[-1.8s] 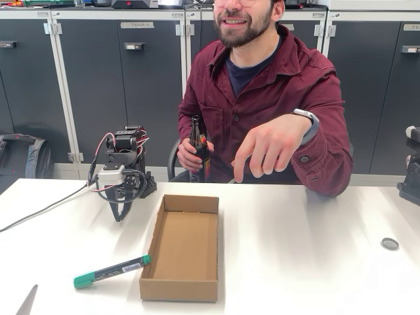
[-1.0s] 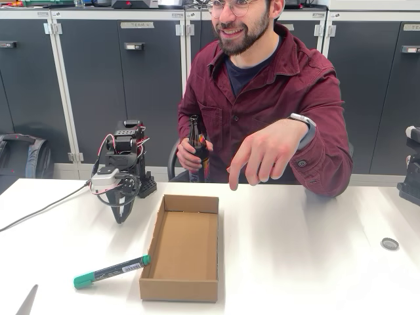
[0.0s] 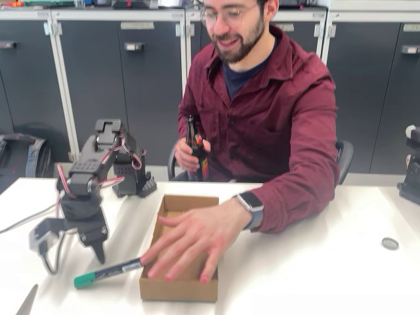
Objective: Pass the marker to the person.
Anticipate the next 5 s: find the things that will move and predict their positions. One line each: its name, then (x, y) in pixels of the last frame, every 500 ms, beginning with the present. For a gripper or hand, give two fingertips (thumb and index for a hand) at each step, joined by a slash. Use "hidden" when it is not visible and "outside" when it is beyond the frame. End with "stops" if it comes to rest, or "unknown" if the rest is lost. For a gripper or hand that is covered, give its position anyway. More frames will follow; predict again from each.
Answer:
green-capped marker: (112, 271) (64, 266) (17, 261) (19, 261) (24, 262) (27, 262) (27, 262) (27, 262) (27, 262) (36, 261) (45, 258)
hand on the left: (209, 150)/(192, 153) (209, 151)/(192, 153) (208, 151)/(191, 153) (211, 151)/(194, 152) (213, 152)/(197, 152) (215, 151)/(198, 151) stops
hand on the right: (159, 219)/(141, 262) (176, 191)/(166, 221) (193, 164)/(190, 180) (214, 114)/(208, 118) (237, 70)/(230, 75) (261, 56)/(251, 54) (266, 54)/(258, 55) (284, 51)/(278, 54) (285, 44)/(278, 45) (288, 46)/(281, 49) (285, 49)/(278, 54)
gripper: (99, 253)/(101, 263) (104, 248)/(108, 258) (94, 254)/(97, 264) (91, 224)/(98, 229) (72, 211)/(81, 216) (54, 207)/(56, 213) (46, 213)/(30, 220) (39, 227)/(10, 229) (49, 242)/(22, 247) (43, 246)/(19, 250) (36, 248)/(29, 250)

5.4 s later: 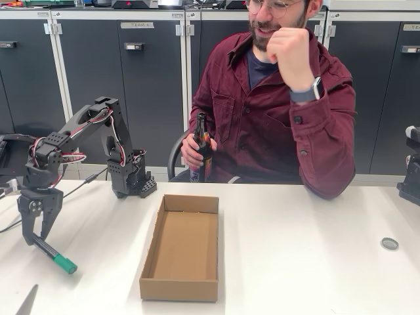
green-capped marker: (54, 254) (69, 201) (113, 189) (156, 177) (179, 178) (202, 179) (222, 183) (232, 195) (239, 192) (244, 178) (243, 161)
dark glass bottle: (200, 150) (198, 150) (198, 151) (197, 152) (197, 152) (197, 152) (198, 151) (199, 151) (199, 150) (198, 144) (199, 138)
hand on the left: (216, 149)/(199, 148) (212, 148)/(196, 148) (211, 149)/(194, 150) (211, 150)/(193, 151) (211, 150)/(193, 151) (211, 149)/(193, 150) (211, 149)/(194, 150) (213, 150)/(196, 150) (214, 149)/(196, 149) (212, 141)/(196, 140) (214, 133)/(198, 132)
hand on the right: (275, 51)/(270, 60) (264, 168)/(224, 177) (253, 177)/(203, 186) (241, 186)/(182, 196) (242, 181)/(194, 192) (242, 177)/(205, 189) (240, 176)/(213, 187) (231, 188)/(208, 191) (233, 184)/(217, 189) (237, 167)/(226, 171) (243, 150)/(228, 153)
gripper: (36, 246)/(30, 247) (42, 199)/(40, 197) (119, 133)/(122, 128) (130, 172)/(134, 167) (135, 186)/(138, 180) (197, 184)/(202, 180) (205, 182)/(210, 178) (195, 189)/(207, 179) (178, 154)/(189, 143) (135, 153)/(145, 141) (138, 154)/(148, 143)

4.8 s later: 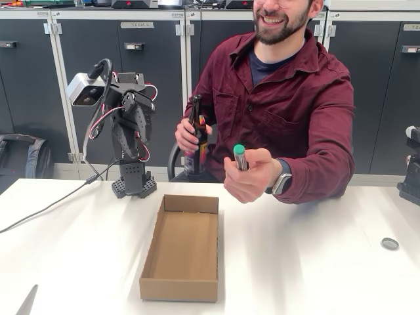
green-capped marker: (243, 167) (244, 148) (238, 138) (253, 103) (260, 104) (252, 121) (266, 82) (264, 76) (252, 86) (248, 103) (241, 124)
dark glass bottle: (196, 138) (205, 139) (209, 148) (208, 149) (208, 149) (209, 150) (210, 149) (209, 149) (207, 144) (209, 108) (215, 88)
hand on the left: (211, 133)/(195, 131) (219, 134)/(204, 133) (223, 143)/(209, 144) (223, 146)/(207, 146) (223, 147)/(208, 146) (225, 147)/(209, 146) (226, 147)/(210, 146) (224, 146)/(208, 146) (222, 140)/(206, 138) (228, 102)/(208, 88) (237, 82)/(220, 65)
hand on the right: (242, 156)/(226, 159) (244, 139)/(230, 142) (240, 132)/(226, 137) (258, 101)/(238, 102) (258, 92)/(236, 98) (238, 109)/(217, 111) (261, 70)/(244, 80) (248, 73)/(244, 91) (249, 91)/(243, 112) (241, 107)/(241, 122) (236, 124)/(240, 137)
gripper: (136, 155)/(146, 143) (140, 154)/(149, 143) (140, 155)/(149, 144) (139, 157)/(148, 146) (134, 159)/(143, 149) (133, 164)/(142, 154) (139, 174)/(148, 165) (140, 170)/(149, 162) stops

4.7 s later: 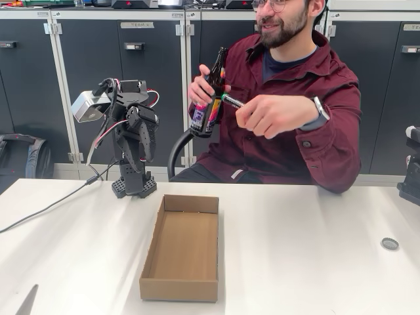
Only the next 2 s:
green-capped marker: (246, 109) (239, 131) (232, 140) (229, 140) (233, 139)
dark glass bottle: (209, 96) (217, 85) (219, 81) (214, 64) (214, 37)
hand on the left: (230, 89)/(209, 72) (240, 78)/(225, 62) (242, 75)/(230, 60) (237, 62)/(230, 43) (235, 41)/(236, 20)
hand on the right: (238, 113)/(241, 126) (235, 129)/(239, 142) (228, 136)/(231, 148) (225, 136)/(228, 148) (231, 135)/(234, 146)

